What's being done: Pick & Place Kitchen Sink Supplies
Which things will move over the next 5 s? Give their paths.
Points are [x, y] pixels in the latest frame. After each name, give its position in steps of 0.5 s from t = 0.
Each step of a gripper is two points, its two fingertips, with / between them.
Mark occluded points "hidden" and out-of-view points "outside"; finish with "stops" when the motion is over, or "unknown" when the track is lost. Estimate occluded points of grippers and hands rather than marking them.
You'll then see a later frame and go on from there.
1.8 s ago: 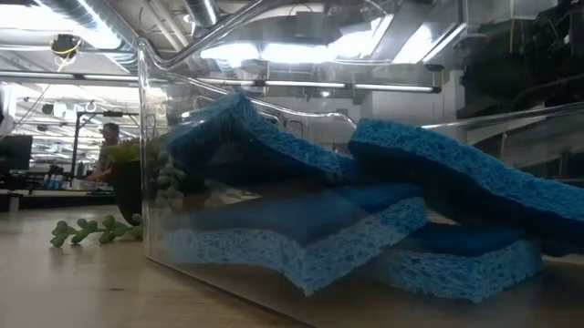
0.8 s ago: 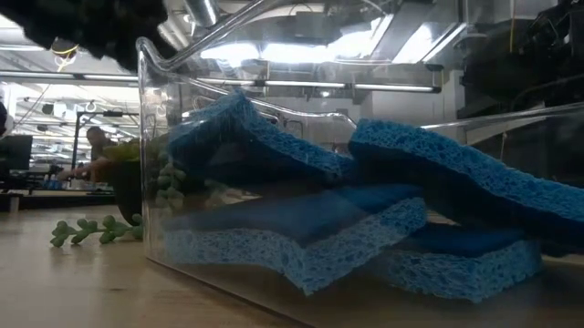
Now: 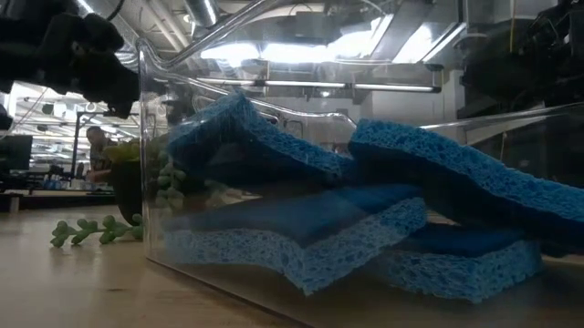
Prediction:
robot's left gripper: [164, 90]/[163, 90] [147, 88]/[147, 87] stops
robot's right gripper: [469, 67]/[464, 77] [469, 67]/[464, 77] [469, 68]/[464, 77] [469, 68]/[464, 77] [469, 68]/[464, 77] [469, 67]/[464, 76] [464, 36]/[459, 44] outside [316, 14]/[324, 19] [278, 70]/[286, 72] [278, 112]/[290, 115]

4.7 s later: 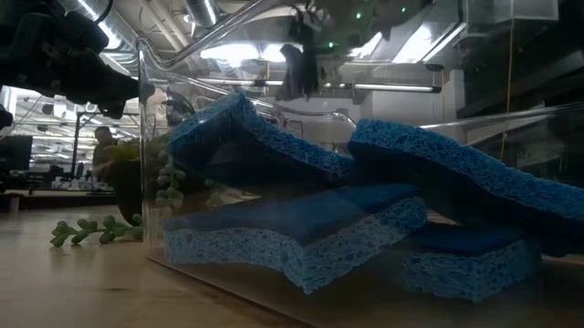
robot's right gripper: [280, 94]/[287, 95] [280, 130]/[293, 133] [282, 169]/[291, 167] [289, 174]/[295, 169] [269, 151]/[277, 151] [279, 173]/[290, 172] [274, 182]/[284, 180] [265, 177]/[281, 181] [269, 178]/[285, 183] [273, 180]/[290, 186] [277, 189]/[293, 191]

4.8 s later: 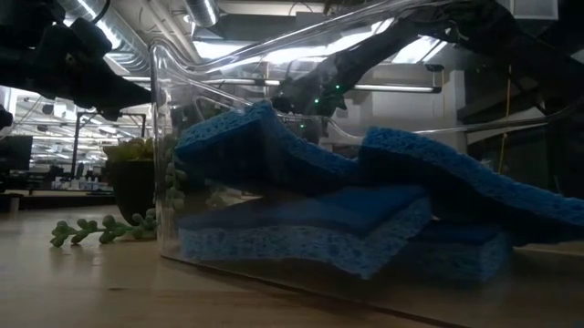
clear bin of blue sponges: [378, 177] [380, 176] [381, 176] [385, 175] [387, 172] [388, 167] stops
yellow-green dish brush: hidden hidden hidden hidden hidden hidden hidden hidden [348, 149] [367, 131] [386, 106]
robot's right gripper: [275, 184]/[292, 188] [279, 194]/[295, 195] [282, 199]/[297, 198] [287, 200]/[293, 199] [299, 203]/[299, 203] [311, 194]/[312, 194] [323, 159]/[323, 160] [341, 133]/[341, 133] [381, 110]/[381, 110] [397, 87]/[397, 87] [422, 54]/[422, 54]

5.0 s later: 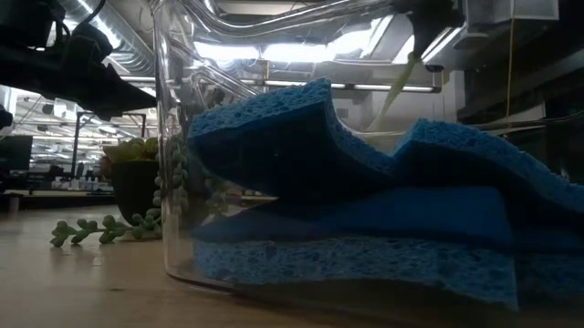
yellow-green dish brush: [385, 107] [400, 102] [415, 101] [416, 111] hidden hidden hidden hidden hidden hidden hidden
robot's right gripper: [420, 55]/[420, 55] [438, 44]/[438, 44] [443, 41]/[443, 41] [435, 69]/[435, 69] [442, 121]/[443, 121] [434, 128]/[443, 129] [393, 100]/[408, 103] [350, 73]/[366, 84] [344, 39]/[353, 57] [342, 91]/[352, 112] [330, 165]/[351, 178]

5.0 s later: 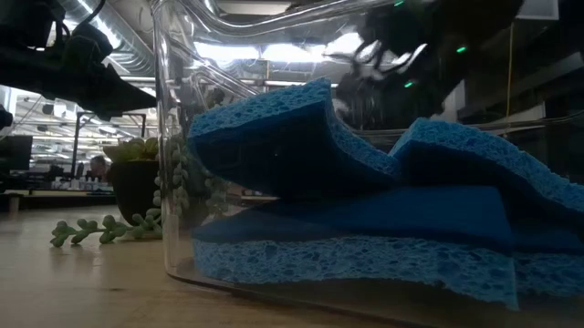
blue dish brush: hidden hidden hidden hidden hidden hidden hidden hidden [360, 119] [385, 54] [415, 5]
robot's right gripper: [326, 169]/[347, 182] [290, 199]/[316, 207] [311, 211]/[328, 214] [316, 200]/[326, 203] [333, 174]/[351, 182] [324, 207]/[349, 211] [327, 215]/[339, 215] [344, 207]/[348, 207] [341, 125]/[344, 128] [358, 33]/[359, 38] outside

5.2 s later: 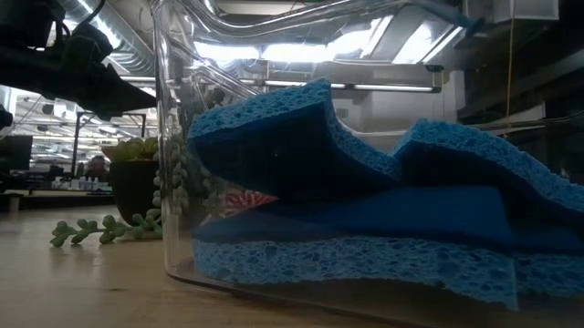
blue dish brush: [417, 5] [409, 20] [391, 77] hidden hidden hidden hidden hidden hidden hidden hidden
robot's right gripper: outside [400, 11]/[401, 12] [387, 70]/[388, 70] [389, 130]/[391, 129] [392, 156]/[394, 156] [389, 155]/[399, 156] [374, 110]/[385, 113] [355, 60]/[350, 68] [333, 79]/[318, 85] [314, 157]/[296, 156] [287, 181]/[274, 175]

